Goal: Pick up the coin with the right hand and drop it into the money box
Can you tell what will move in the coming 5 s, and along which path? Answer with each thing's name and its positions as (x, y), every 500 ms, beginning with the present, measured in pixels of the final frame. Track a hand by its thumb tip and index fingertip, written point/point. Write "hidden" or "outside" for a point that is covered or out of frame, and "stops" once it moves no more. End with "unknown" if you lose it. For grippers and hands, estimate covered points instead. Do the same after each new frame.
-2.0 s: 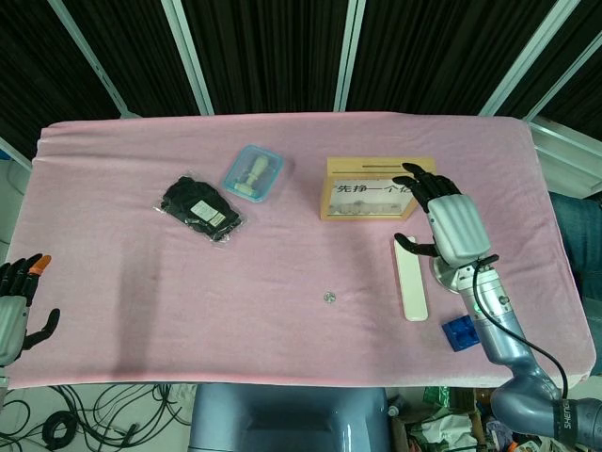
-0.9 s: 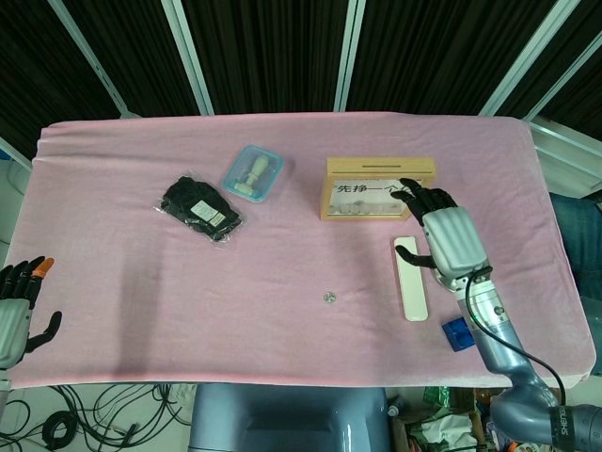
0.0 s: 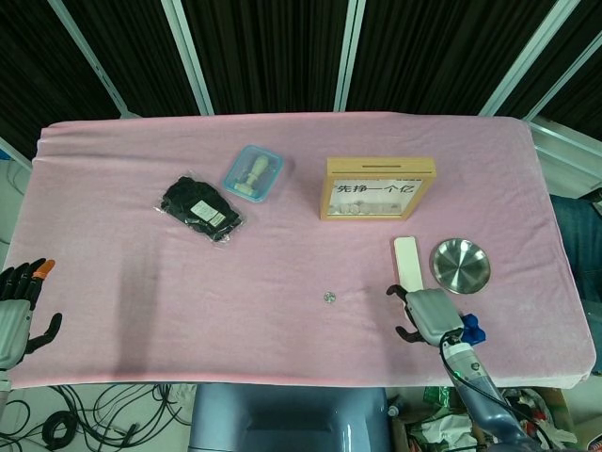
right robot hand: (397, 328)/(388, 293) (381, 317)/(374, 289) (361, 313)/(356, 290) (345, 310)/(341, 292) (339, 308)/(335, 293) (335, 308)/(330, 293) (333, 308)/(328, 294) (332, 309)/(328, 295) (332, 308)/(328, 296) (331, 307)/(330, 299) (331, 303)/(331, 298)

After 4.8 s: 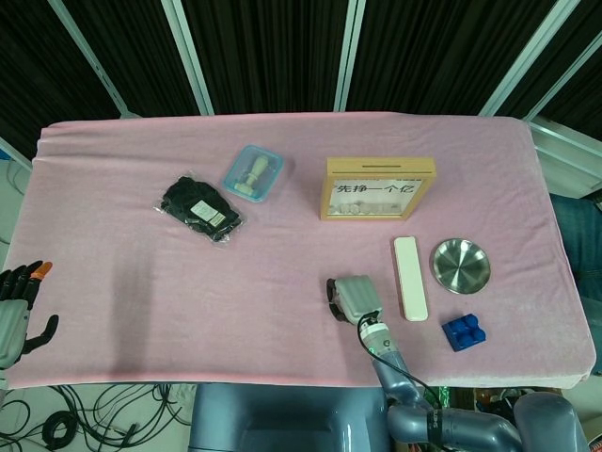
small silver coin: (332, 301) (333, 299) (333, 299) (336, 288) (352, 237) (358, 181) (364, 162) (371, 163) (373, 165) hidden hidden
right robot hand: (331, 304)/(330, 299) (332, 301)/(331, 296) (332, 301)/(332, 297) (335, 290)/(335, 286) (351, 239)/(352, 234) (357, 183)/(358, 178) (363, 164)/(364, 159) (371, 165)/(371, 160) (376, 166)/(374, 159) (380, 166)/(375, 149) (388, 187)/(381, 153)

